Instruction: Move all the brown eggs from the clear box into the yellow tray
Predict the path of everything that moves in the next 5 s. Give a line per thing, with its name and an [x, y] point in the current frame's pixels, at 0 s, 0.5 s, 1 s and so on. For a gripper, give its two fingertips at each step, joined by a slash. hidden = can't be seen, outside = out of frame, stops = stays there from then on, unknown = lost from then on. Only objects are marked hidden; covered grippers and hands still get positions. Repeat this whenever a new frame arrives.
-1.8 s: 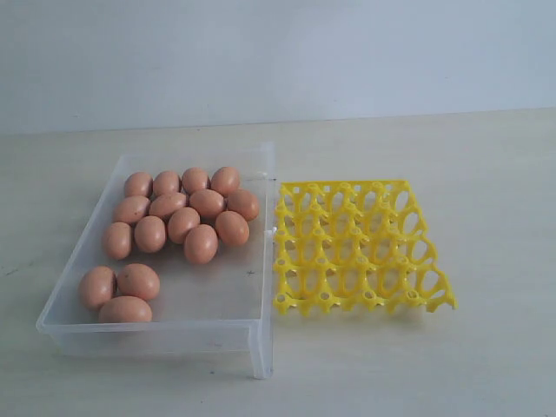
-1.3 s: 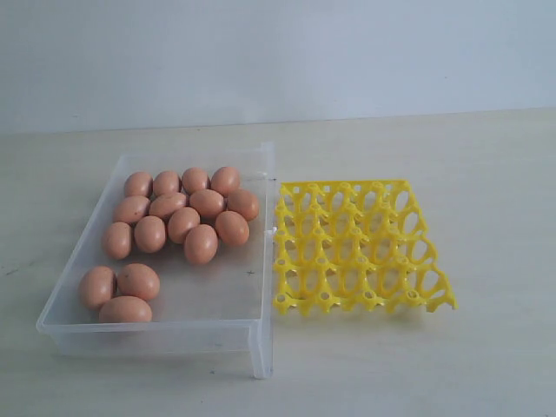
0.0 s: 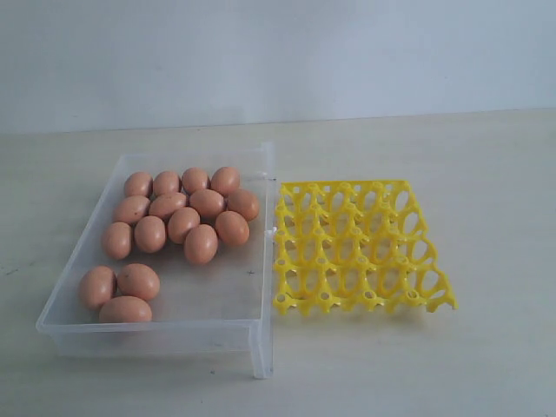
brown egg: [138, 282] [138, 282] [138, 282] [138, 282] [138, 282] [138, 282] [140, 286] [130, 270] [124, 182] [321, 137] [315, 148]
robot's right gripper: outside [515, 208]/[525, 207] [378, 195]/[391, 191] [184, 222]/[220, 201] [117, 259]/[154, 228] [109, 277]/[141, 242] [114, 301]/[141, 268] [103, 286]/[131, 255] [80, 185]/[118, 154] [288, 114]/[326, 107] [290, 131]/[323, 128]

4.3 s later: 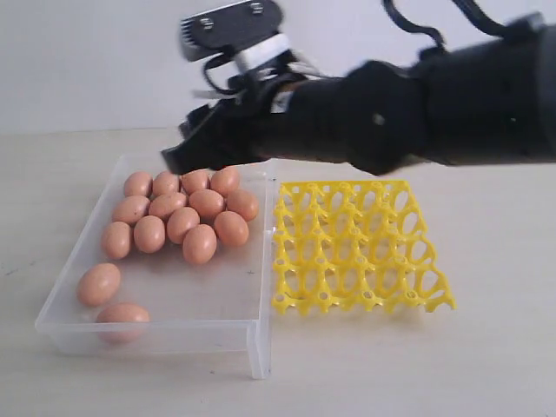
brown egg: hidden [320, 140] [310, 157] [304, 172] [300, 183] [299, 185] [298, 190] stops
brown egg: [123, 322] [123, 322] [123, 322] [123, 322] [123, 322] [123, 322] [123, 322] [123, 322] [123, 322] [124, 316] [125, 304]
robot's right gripper: [179, 135]/[220, 116] [295, 123]/[329, 118] [290, 149]/[322, 145] [286, 161]/[318, 157] [283, 171]/[314, 167] [281, 171]/[313, 168] [281, 158]/[315, 156] [233, 163]/[246, 159] [104, 305]/[135, 277] [78, 332]/[112, 294] [88, 321]/[119, 282]

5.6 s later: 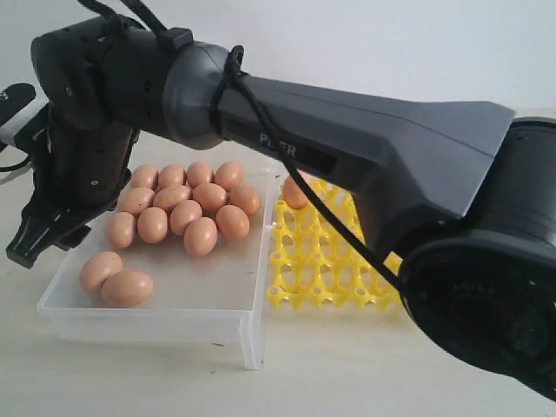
brown egg: [127, 288] [128, 285] [132, 283] [137, 282] [146, 281] [121, 243] hidden [356, 142] [349, 156] [342, 167] [338, 174]
robot's right gripper: [57, 244]/[90, 207] [81, 278]/[108, 241] [100, 290]/[128, 250] [108, 298]/[143, 261] [123, 293]/[155, 265] [79, 247]/[116, 220] [153, 152]/[195, 137] [330, 127]/[366, 121] [332, 148]/[365, 144] [321, 163]/[353, 159] [319, 169]/[351, 165]

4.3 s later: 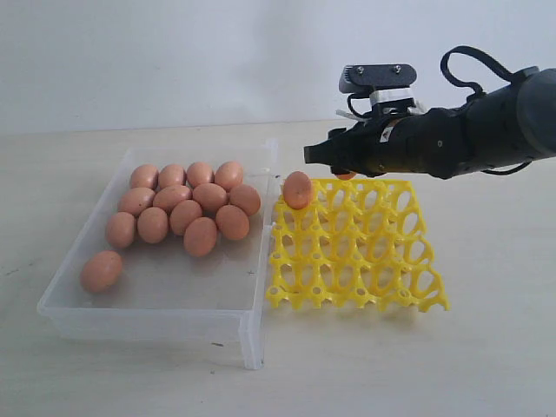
brown egg: [344, 164] [340, 171] [335, 178] [332, 184] [332, 191] stops
brown egg: [200, 236] [200, 236] [200, 236] [200, 236] [200, 236] [200, 236] [200, 236] [199, 237] [198, 238] [189, 247] [187, 252]
robot's right gripper: [325, 151]/[358, 148] [320, 170]/[352, 166] [316, 169]/[348, 165] [310, 173]/[342, 168] [312, 180]/[345, 174] [312, 157]/[347, 152] [211, 168]/[214, 167] [152, 233]/[182, 219] [163, 208]/[202, 203] [167, 229]/[204, 226] [167, 244]/[204, 239]

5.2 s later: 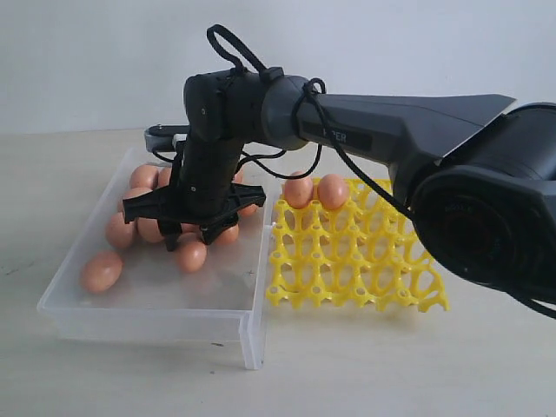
brown egg: [190, 253] [189, 252] [182, 247] [180, 248] [181, 248] hidden hidden hidden [367, 179] [367, 181] [367, 186]
brown egg: [223, 228] [221, 229] [222, 230] [229, 229] [217, 231] [202, 235] stops
robot's right gripper: [169, 245]/[207, 240] [168, 252]/[207, 246] [161, 245]/[198, 239] [160, 254]/[196, 248] [148, 237]/[185, 223] [248, 141]/[288, 133] [362, 153]/[396, 152] [359, 181]/[392, 179] [353, 178]/[386, 176] [350, 176]/[383, 174] [340, 159]/[382, 156]

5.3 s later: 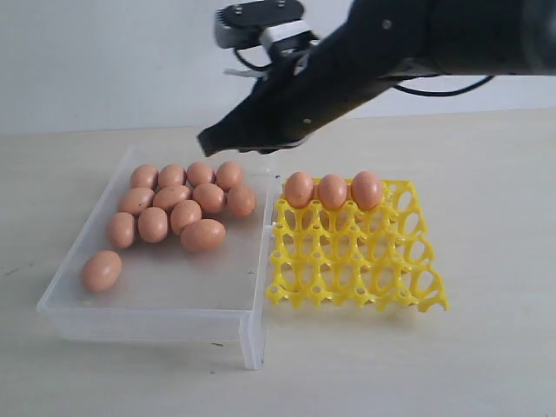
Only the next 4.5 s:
brown egg: [203, 235] [203, 235] [203, 235] [204, 236] [204, 241] [205, 248] [236, 238] [308, 215] [379, 192] [412, 175]
robot's right gripper: [233, 144]/[234, 143] [157, 231]/[197, 218] [173, 235]/[210, 217] [168, 238]/[193, 208] [176, 254]/[199, 224] [188, 268]/[209, 243] [161, 218]/[190, 195] [382, 127]/[419, 121] [404, 165]/[439, 162] [392, 166]/[426, 164]

